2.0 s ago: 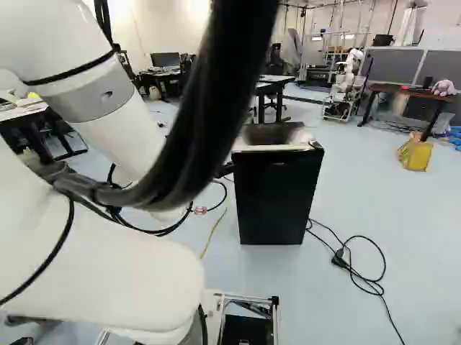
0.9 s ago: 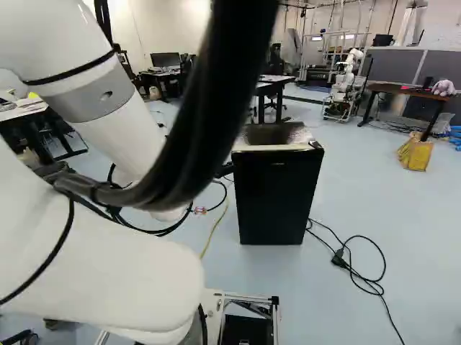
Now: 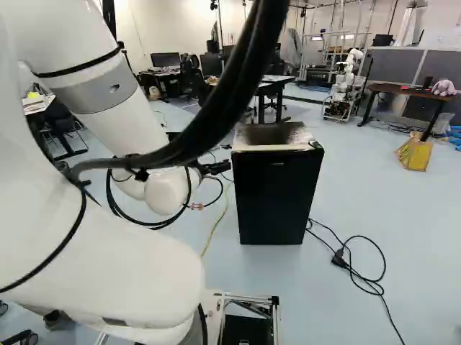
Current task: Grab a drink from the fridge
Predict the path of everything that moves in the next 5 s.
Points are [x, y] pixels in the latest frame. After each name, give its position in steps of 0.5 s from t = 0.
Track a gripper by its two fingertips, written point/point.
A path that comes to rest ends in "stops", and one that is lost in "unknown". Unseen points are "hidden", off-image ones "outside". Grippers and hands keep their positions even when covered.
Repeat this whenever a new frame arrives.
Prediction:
black gripper with orange tips: [231, 161]/[205, 151] [230, 160]/[202, 150] [229, 161]/[202, 151] [231, 164]/[205, 154] [237, 167]/[209, 158] [242, 171]/[216, 160] [243, 170]/[219, 159] [242, 168]/[219, 157] [242, 168]/[220, 156] [243, 168]/[222, 155] [245, 170]/[225, 155]

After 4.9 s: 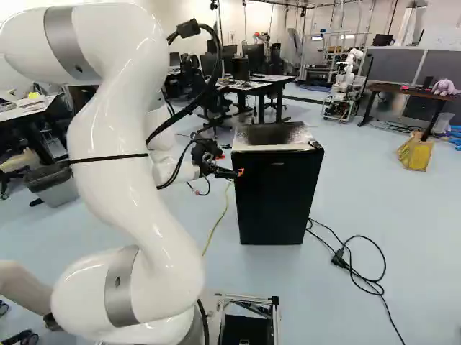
black mini fridge door: [275, 196] [275, 196] [275, 196] [275, 196] [275, 196] [276, 197] [277, 203] [278, 206] [278, 206] [280, 210] [284, 215]
black gripper with orange tips: [244, 170]/[225, 155] [246, 170]/[228, 156] [248, 169]/[230, 154] [248, 168]/[231, 154] [250, 168]/[233, 153] [253, 169]/[236, 154] [256, 173]/[239, 157] [261, 178]/[242, 162] [267, 184]/[248, 165] [275, 191]/[256, 170] [284, 200]/[265, 176]

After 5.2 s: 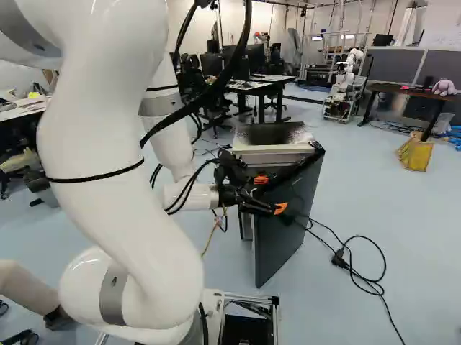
black mini fridge door: [286, 217] [294, 221] [303, 226] [313, 229] [325, 231] [335, 232] [343, 231] [349, 230] stops
black gripper with orange tips: [287, 203]/[269, 179] [303, 217]/[286, 187] [318, 231]/[304, 196] [335, 245]/[324, 204] [354, 261]/[347, 214] [374, 266]/[370, 219] [392, 267]/[392, 220] [406, 265]/[406, 219] [406, 256]/[395, 210] [386, 240]/[370, 203] [367, 224]/[344, 197]

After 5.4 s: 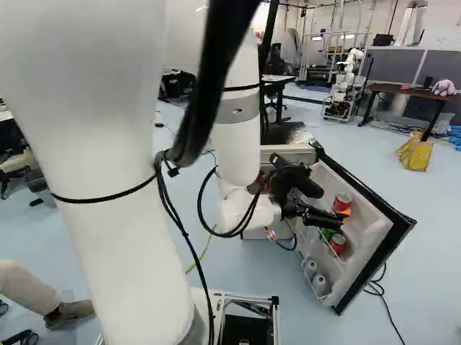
black gripper with orange tips: [351, 211]/[323, 191] [331, 196]/[308, 179] [313, 186]/[291, 173] [298, 180]/[271, 171] [288, 180]/[259, 175] [286, 186]/[256, 181] [284, 191]/[254, 187] [283, 195]/[253, 192] [282, 197]/[252, 195] stops

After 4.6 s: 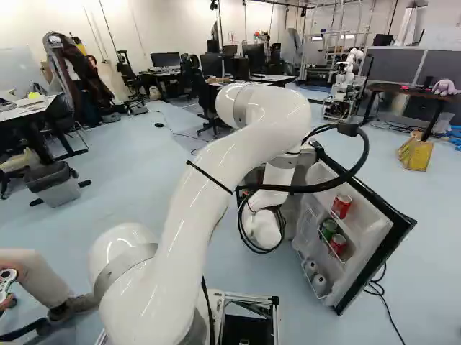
black gripper with orange tips: [281, 199]/[251, 198] [279, 196]/[250, 196] [279, 193]/[249, 193] [278, 190]/[249, 190] [278, 188]/[249, 188] [278, 186]/[249, 186] [278, 185]/[249, 185] [277, 183]/[249, 183] stops

